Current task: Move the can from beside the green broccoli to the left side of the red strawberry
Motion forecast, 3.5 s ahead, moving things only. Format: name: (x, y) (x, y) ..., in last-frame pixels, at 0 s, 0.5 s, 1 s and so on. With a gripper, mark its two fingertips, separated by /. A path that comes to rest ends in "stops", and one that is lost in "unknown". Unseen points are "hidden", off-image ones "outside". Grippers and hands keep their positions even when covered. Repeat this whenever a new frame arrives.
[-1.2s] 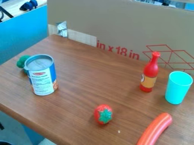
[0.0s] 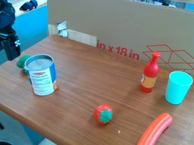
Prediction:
blue and white can: (42, 75) (42, 75) (42, 75) (42, 75) (46, 83) (58, 90) (67, 90) (70, 90)
black robot gripper: (14, 58)/(0, 53) (27, 56)/(12, 52) (35, 60)/(19, 55) (41, 65)/(25, 58) (44, 77)/(28, 71) (53, 90)/(37, 85) (63, 81)/(47, 78) (64, 72)/(49, 70)

